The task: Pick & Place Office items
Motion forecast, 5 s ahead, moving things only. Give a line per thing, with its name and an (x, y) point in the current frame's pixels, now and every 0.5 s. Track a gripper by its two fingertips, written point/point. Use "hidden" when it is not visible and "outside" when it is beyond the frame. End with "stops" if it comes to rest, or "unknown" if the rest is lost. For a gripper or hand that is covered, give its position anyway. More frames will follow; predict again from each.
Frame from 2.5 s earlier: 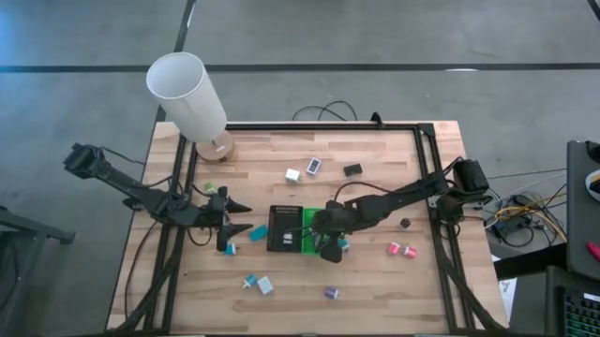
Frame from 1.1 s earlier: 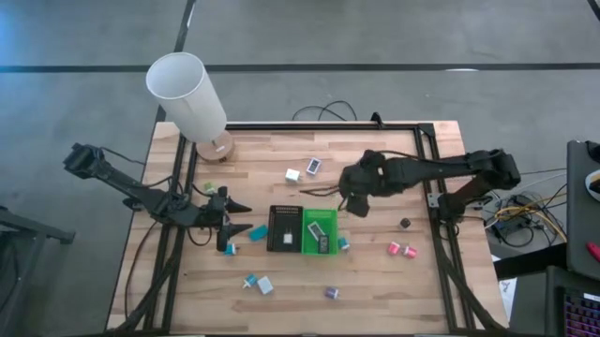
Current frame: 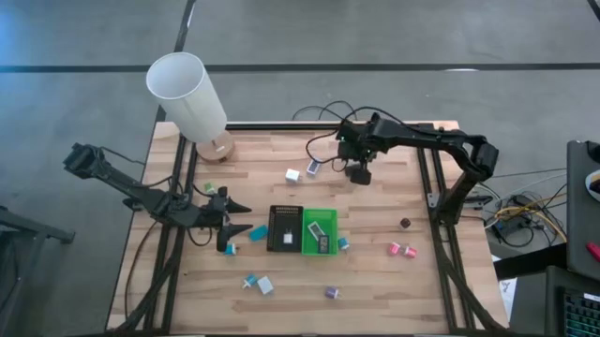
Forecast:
black ink pad: (352, 169) (352, 169) (352, 169) (352, 169) (352, 169) (352, 169) hidden hidden hidden hidden (337, 193)
robot's right gripper: (354, 173)/(356, 155) (355, 173)/(356, 155) (357, 179)/(357, 162) (353, 178)/(352, 161) (352, 180)/(351, 162) (352, 183)/(352, 166) (350, 181)/(350, 167) (355, 175)/(356, 169) (358, 170)/(358, 163) (350, 176)/(351, 168) (333, 198)/(333, 190)

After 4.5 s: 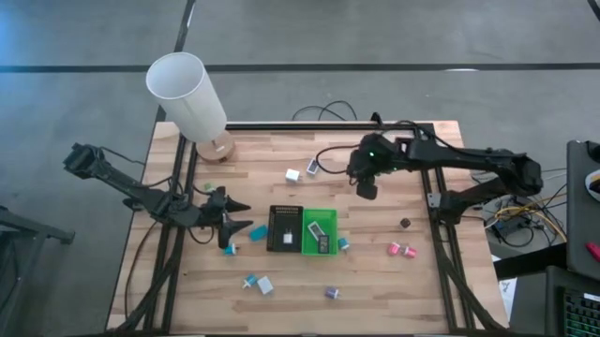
black ink pad: hidden (337, 193) (329, 217) (315, 232) (313, 238) (310, 243) stops
robot's left gripper: (251, 208)/(253, 221) (251, 201)/(254, 214) (253, 208)/(254, 221) (254, 213)/(255, 226) (254, 212)/(255, 225) (254, 211)/(255, 225) (254, 211)/(255, 225) (255, 212)/(256, 226) (232, 211)/(237, 225) (221, 239)/(223, 254) (227, 240)/(228, 255)
robot's right gripper: (350, 176)/(351, 168) (333, 198)/(333, 190) (330, 223)/(329, 215) (315, 234)/(314, 225) (307, 240)/(306, 232) (312, 234)/(312, 226) (313, 240)/(313, 218) (325, 225)/(326, 201) (333, 208)/(339, 183) (341, 200)/(349, 175) (340, 200)/(347, 176)

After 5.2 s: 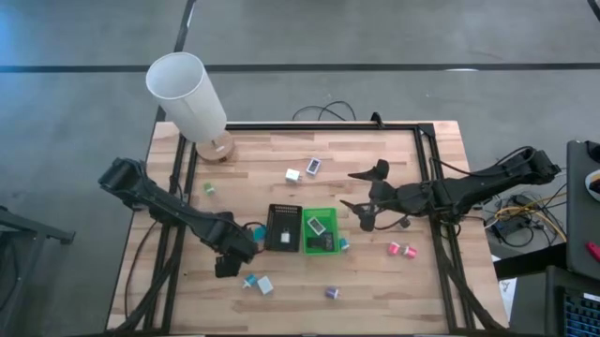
teal stamp with white handle: hidden hidden hidden hidden hidden (259, 230) (268, 224) (275, 218) (282, 223) stops
robot's left gripper: (228, 240)/(229, 256) (230, 242)/(231, 257) (226, 241)/(228, 256) (226, 250)/(227, 257) (234, 240)/(235, 248) (255, 226)/(256, 234) (266, 221)/(268, 229) (272, 216)/(274, 224) (280, 224)/(281, 231) (279, 218)/(283, 235) (255, 218)/(258, 235)

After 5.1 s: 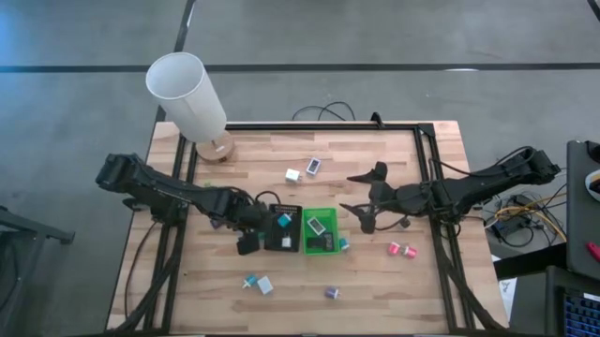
robot's left gripper: (249, 218)/(253, 235) (226, 215)/(233, 231) (218, 219)/(225, 234) (213, 219)/(221, 233) (214, 220)/(223, 233) (212, 220)/(222, 232) (212, 218)/(223, 229) (213, 215)/(225, 226) (216, 216)/(225, 225) (215, 222)/(219, 227) (232, 226)/(235, 232)

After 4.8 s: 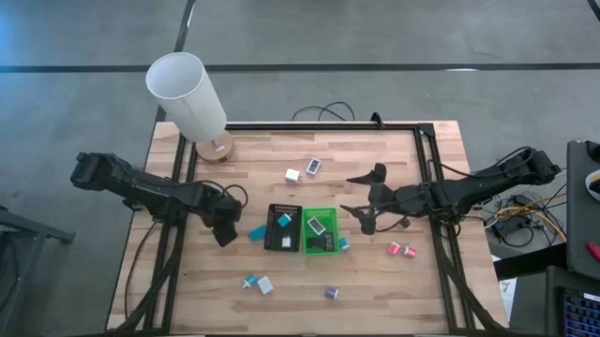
dark purple ink pad: hidden (248, 233) (255, 251) (262, 248) (270, 245) (273, 244) (275, 244) (277, 244) (278, 244) (277, 242) (286, 227)
robot's left gripper: (220, 224)/(224, 230) (244, 235)/(246, 241) (250, 253)/(251, 258) (260, 248)/(260, 253) (264, 245)/(264, 250) (268, 244)/(267, 249) (268, 244)/(268, 249) (268, 244)/(268, 249) (270, 240)/(269, 251) (257, 243)/(253, 255) (248, 182)/(251, 206)
robot's right gripper: (340, 205)/(346, 181) (342, 220)/(343, 195) (328, 241)/(323, 218) (299, 247)/(293, 225) (281, 254)/(274, 233) (277, 257)/(268, 237) (276, 256)/(270, 241) (273, 247)/(272, 245) (273, 245)/(272, 242) (273, 245)/(273, 243) (287, 225)/(286, 223)

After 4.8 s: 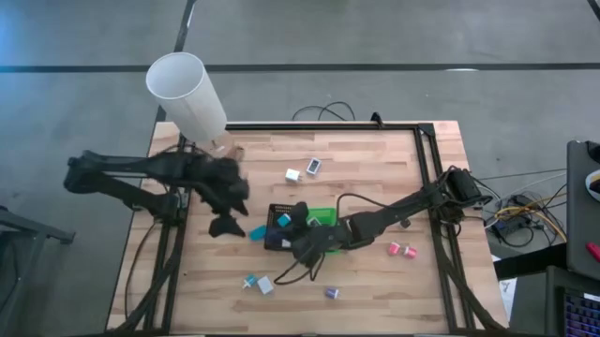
dark purple ink pad: (276, 239) (302, 209) (317, 219) (323, 226) (322, 229) (313, 238) (313, 239) stops
robot's left gripper: (247, 215)/(244, 234) (247, 170)/(256, 195) (247, 163)/(258, 190) (244, 162)/(255, 188) (244, 162)/(255, 189) (245, 163)/(255, 189) (248, 165)/(258, 191) (247, 164)/(258, 189) (250, 167)/(258, 193) (259, 170)/(268, 195) (274, 151)/(285, 170)
robot's right gripper: (281, 234)/(280, 231) (305, 211)/(305, 208) (318, 230)/(318, 227) (325, 241)/(326, 238) (324, 242)/(324, 240) (320, 239)/(321, 236) (319, 241)/(322, 234) (320, 235)/(323, 226) (341, 231)/(344, 224) (364, 217)/(369, 210) (373, 206)/(378, 201)

